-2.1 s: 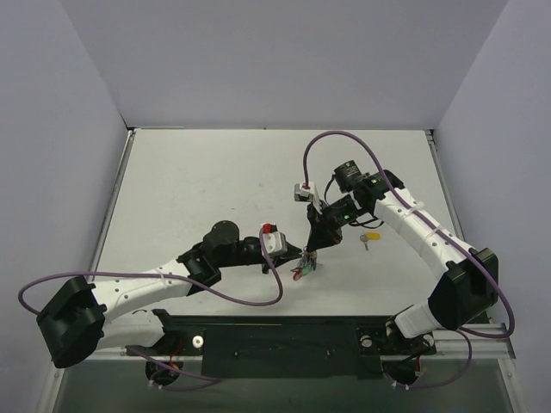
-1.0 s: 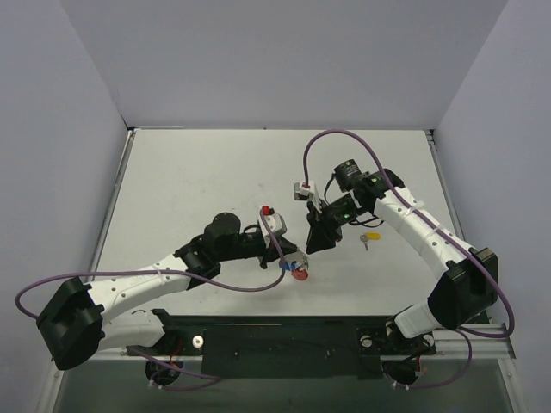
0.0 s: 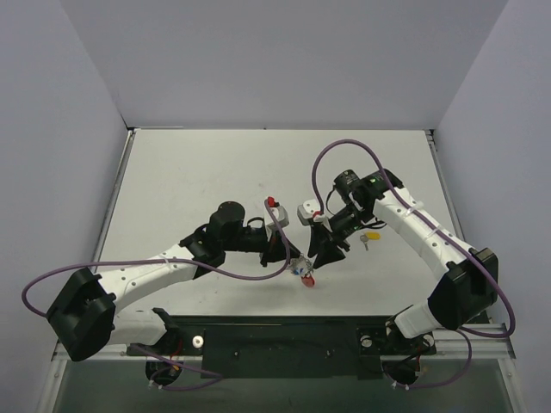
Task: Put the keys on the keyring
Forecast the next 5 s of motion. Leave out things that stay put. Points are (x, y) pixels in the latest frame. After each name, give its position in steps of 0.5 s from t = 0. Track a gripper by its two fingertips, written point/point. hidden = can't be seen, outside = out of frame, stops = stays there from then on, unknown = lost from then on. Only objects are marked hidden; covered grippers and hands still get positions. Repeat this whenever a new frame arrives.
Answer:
red-handled keyring with tagged keys: (303, 270) (300, 268) (300, 266) (302, 266) (303, 265) (303, 264) (303, 263) (303, 262) (304, 262) (304, 259) (300, 252)
robot's left gripper: (300, 254)/(300, 254) (298, 250)/(298, 250) (298, 248)/(298, 248) (298, 247)/(298, 247) (298, 247)/(298, 247) (294, 244)/(296, 248) (288, 245)/(292, 253) (293, 244)/(297, 250) (293, 244)/(296, 250) (293, 253)/(297, 259) (297, 247)/(302, 254)
robot's right gripper: (313, 266)/(309, 257) (305, 250)/(303, 242) (303, 251)/(302, 246) (301, 250)/(300, 246) (300, 249)/(299, 247) (300, 248)/(300, 246) (301, 248)/(300, 246) (301, 247)/(301, 245) (303, 245)/(302, 243) (302, 243)/(302, 241) (296, 235)/(297, 233)

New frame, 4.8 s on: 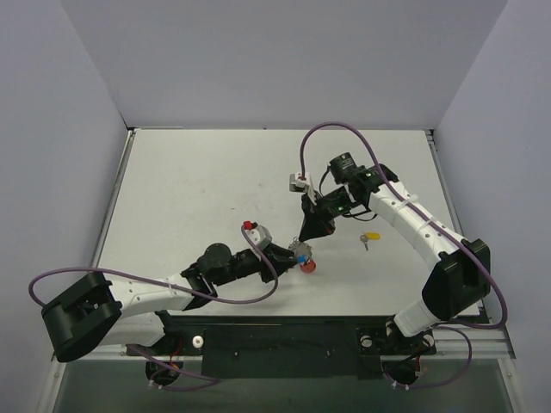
red-handled keyring with tagged keys: (304, 257) (296, 247) (296, 247) (295, 246) (298, 250) (297, 252) (303, 253) (310, 252) stops
robot's left gripper: (294, 253)/(297, 260) (294, 243)/(300, 248) (291, 239)/(296, 242) (283, 236)/(289, 239) (254, 228)/(263, 231) (251, 233)/(259, 237) (249, 236)/(257, 240) (245, 240)/(253, 243) (200, 214)/(213, 220) (193, 223)/(207, 230) (193, 223)/(207, 230)
robot's right gripper: (300, 239)/(300, 238) (293, 230)/(294, 228) (290, 228)/(291, 227) (296, 230)/(297, 229) (323, 225)/(324, 223) (299, 234)/(299, 232) (320, 226)/(321, 225) (316, 228)/(320, 217) (282, 242)/(286, 231) (279, 243)/(283, 236) (284, 245)/(285, 243)

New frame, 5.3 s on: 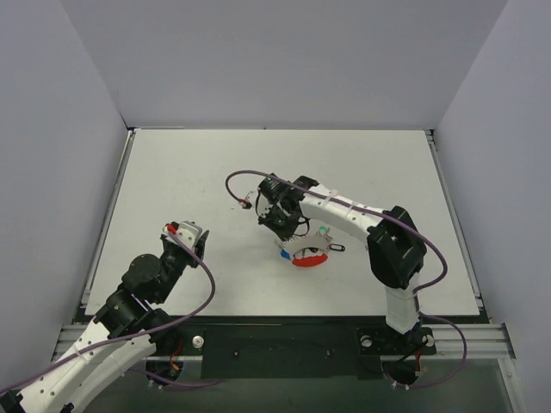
red-handled keyring with tagged keys: (308, 250) (290, 247) (311, 249) (307, 260) (296, 261) (311, 262) (310, 262) stops
robot's left gripper: (194, 223)/(208, 230) (216, 223)/(228, 233) (252, 229)/(259, 239) (286, 241)/(291, 253) (296, 238)/(300, 246) (298, 238)/(301, 244) (299, 240)/(302, 246) stops
robot's right gripper: (284, 239)/(285, 237) (301, 228)/(301, 226) (308, 236)/(307, 234) (303, 240)/(301, 237) (302, 245)/(300, 242) (303, 244)/(302, 241) stops

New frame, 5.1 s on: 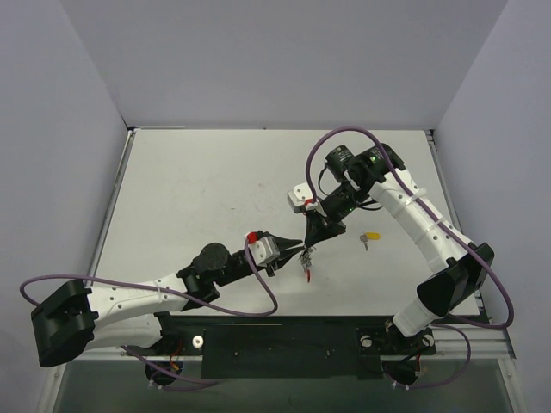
red-handled keyring with tagged keys: (307, 264) (302, 263) (310, 267) (310, 266) (303, 271) (302, 271) (305, 268) (308, 270) (306, 271) (306, 258) (301, 243)
robot's left gripper: (302, 242)/(304, 246) (303, 244)/(305, 248) (307, 245)/(309, 250) (309, 248)/(309, 248) (304, 250)/(304, 250) (304, 249)/(304, 249) (305, 249)/(305, 249) (305, 250)/(305, 250) (306, 251)/(306, 251) (285, 237)/(294, 254) (287, 238)/(295, 252)
robot's right gripper: (307, 245)/(305, 243) (307, 246)/(306, 244) (308, 249)/(307, 246) (310, 251)/(309, 248) (315, 251)/(311, 241) (315, 252)/(311, 244) (312, 255)/(309, 248) (312, 255)/(309, 250) (311, 254)/(310, 252) (313, 243)/(312, 241) (308, 227)/(308, 225)

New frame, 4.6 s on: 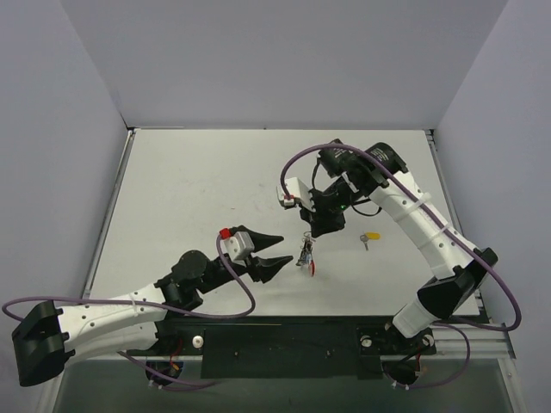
red-handled keyring with tagged keys: (307, 256) (303, 245) (306, 250) (300, 247) (298, 250) (299, 250) (297, 247) (293, 244) stops
robot's left gripper: (283, 238)/(293, 256) (288, 236)/(294, 247) (293, 227)/(298, 236) (299, 225)/(302, 230) (300, 227)/(302, 230) (301, 229)/(301, 229) (291, 230)/(291, 230) stops
robot's right gripper: (313, 237)/(312, 234) (309, 227)/(308, 225) (308, 230)/(307, 227) (306, 231)/(306, 228) (306, 231)/(306, 229) (307, 232)/(306, 229) (317, 236)/(315, 222) (307, 239)/(302, 226) (300, 233)/(297, 226) (297, 234)/(295, 229) (295, 232)/(294, 227)

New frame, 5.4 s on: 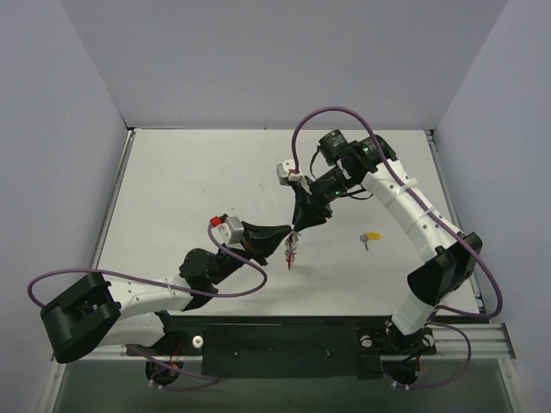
red-handled keyring with tagged keys: (291, 250) (291, 246) (294, 241) (298, 238) (300, 240) (301, 239) (301, 240) (302, 242) (301, 242) (301, 242) (309, 244)
robot's left gripper: (290, 227)/(290, 227) (290, 227)/(290, 227) (288, 226)/(292, 231) (283, 227)/(289, 236) (293, 237)/(299, 245) (300, 236)/(300, 236) (296, 233)/(296, 233) (284, 227)/(295, 237) (283, 225)/(295, 233) (290, 237)/(295, 241) (297, 239)/(297, 239)
robot's right gripper: (294, 230)/(292, 224) (293, 228)/(293, 226) (297, 228)/(297, 226) (300, 223)/(300, 220) (301, 224)/(301, 222) stops

